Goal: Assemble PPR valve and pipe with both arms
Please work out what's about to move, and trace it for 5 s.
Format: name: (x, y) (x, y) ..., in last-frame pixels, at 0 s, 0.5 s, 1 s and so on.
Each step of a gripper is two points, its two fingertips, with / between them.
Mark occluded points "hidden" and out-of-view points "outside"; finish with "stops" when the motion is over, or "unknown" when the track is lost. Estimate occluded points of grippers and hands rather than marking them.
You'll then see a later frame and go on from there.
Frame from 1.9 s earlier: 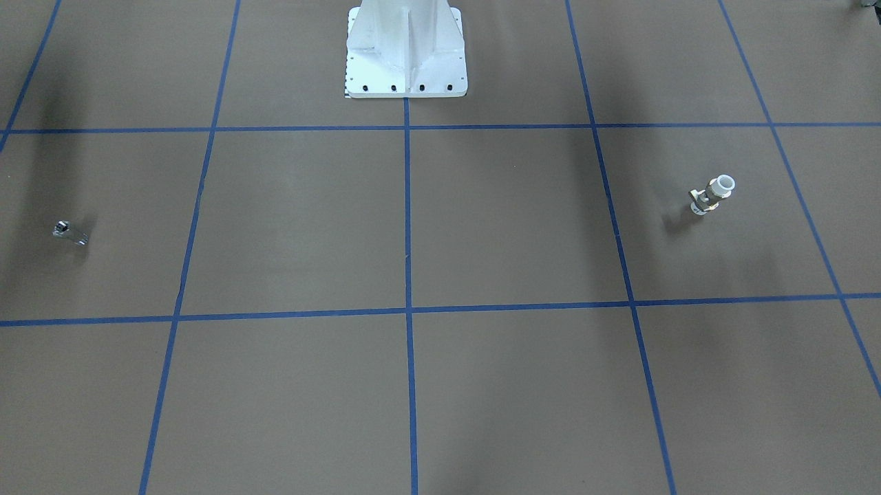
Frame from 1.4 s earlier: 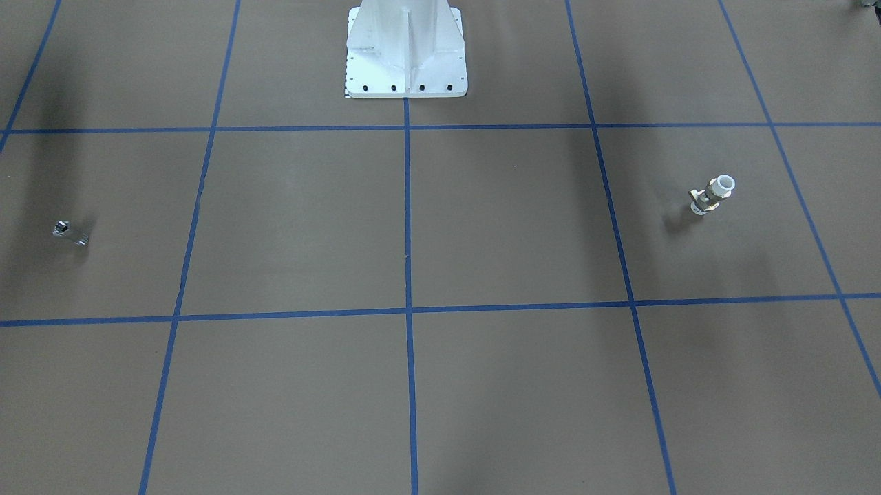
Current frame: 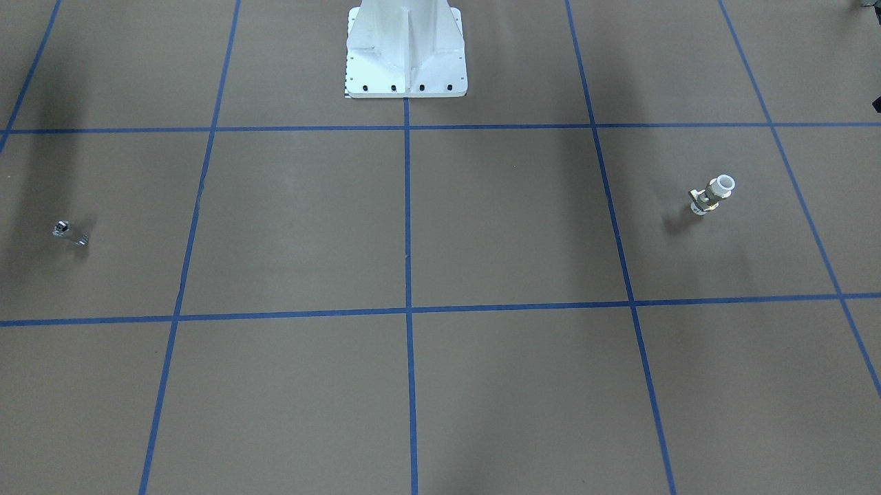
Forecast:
white PPR valve: (712, 195) (712, 195) (712, 195) (712, 195) (712, 195) (709, 194) (706, 193) (630, 204) (533, 218) (442, 233) (419, 254)
robot's left gripper: outside/(878, 109) (877, 136)/(830, 132) (805, 166)/(755, 163) (759, 179)/(711, 176) (753, 189)/(707, 186) (741, 189)/(707, 187) (728, 188)/(711, 186) (694, 180)/(677, 178) (571, 184)/(552, 183) (463, 218)/(442, 219) (423, 250)/(402, 252)

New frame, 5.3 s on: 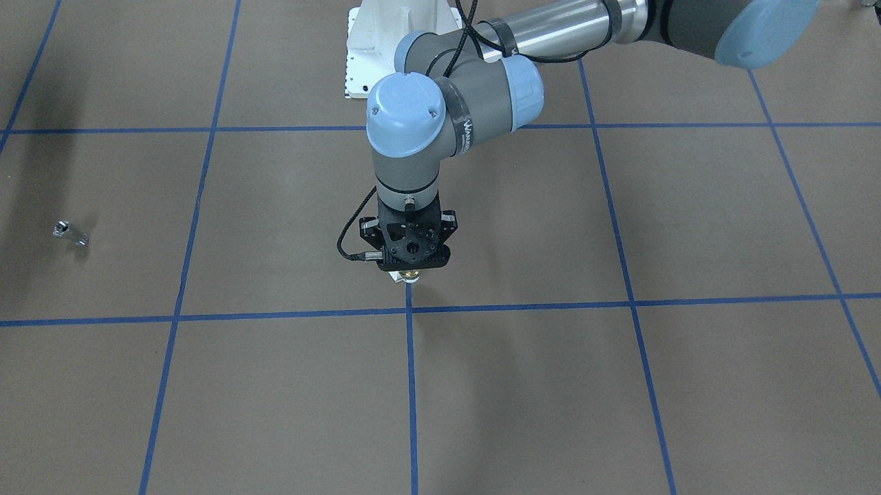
robot's left gripper: (420, 253)/(399, 254) (419, 253)/(399, 254) (418, 252)/(398, 254) (419, 253)/(398, 255) (431, 253)/(390, 256) (491, 230)/(438, 231) (615, 193)/(563, 187) (671, 183)/(618, 177) (677, 183)/(624, 177) stops
robot's right gripper: outside outside outside outside outside outside (3, 201)/outside (62, 226)/(9, 230) (75, 225)/(25, 228) (84, 228)/(37, 231) (83, 229)/(43, 232)

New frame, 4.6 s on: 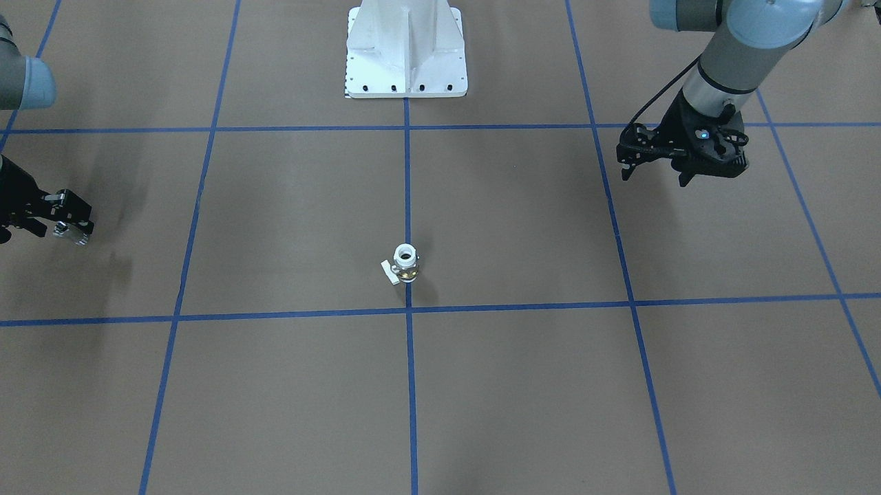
small metal pipe fitting: (70, 232) (78, 234) (85, 236) (125, 239) (242, 242) (358, 245) (406, 246) stops
robot's left gripper: (680, 183)/(627, 176) (678, 183)/(626, 176) (678, 183)/(625, 176) (680, 182)/(627, 175) (703, 184)/(649, 177) (720, 184)/(666, 176) stops
robot's right gripper: (85, 228)/(39, 231) (79, 231)/(48, 233) (72, 232)/(56, 233) (107, 242)/(92, 242) (264, 252)/(248, 250) (401, 243)/(385, 239) (419, 239)/(403, 235) (416, 239)/(400, 235) stops

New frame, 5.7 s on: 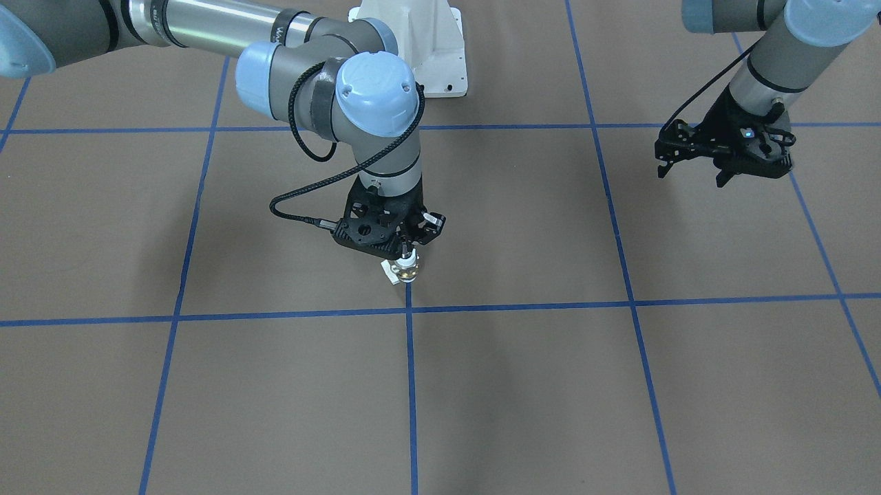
robot's left gripper: (717, 183)/(663, 173) (717, 182)/(663, 173) (717, 182)/(663, 172) (717, 181)/(663, 171) (717, 180)/(663, 171) (730, 177)/(676, 166) (803, 166)/(745, 153) (858, 151)/(799, 138) outside/(824, 123) outside/(836, 121) outside/(852, 115)
robot's right gripper: (408, 243)/(393, 239) (406, 243)/(391, 239) (408, 242)/(392, 238) (412, 244)/(388, 238) (419, 245)/(381, 236) (336, 228)/(281, 218) (157, 211)/(95, 208) outside outside outside outside

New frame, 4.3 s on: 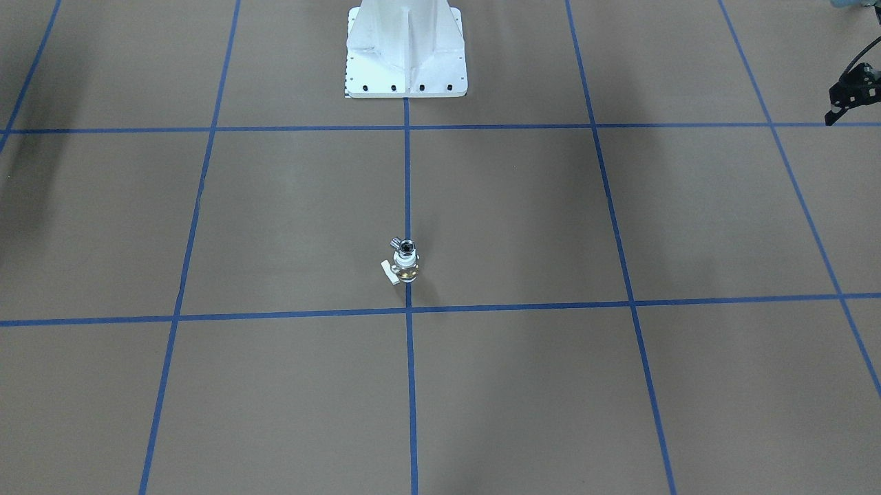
robot's left gripper: outside/(831, 121) outside/(847, 117) outside/(856, 114) outside/(855, 115) outside/(863, 115) outside/(871, 114) outside/(874, 114) stops

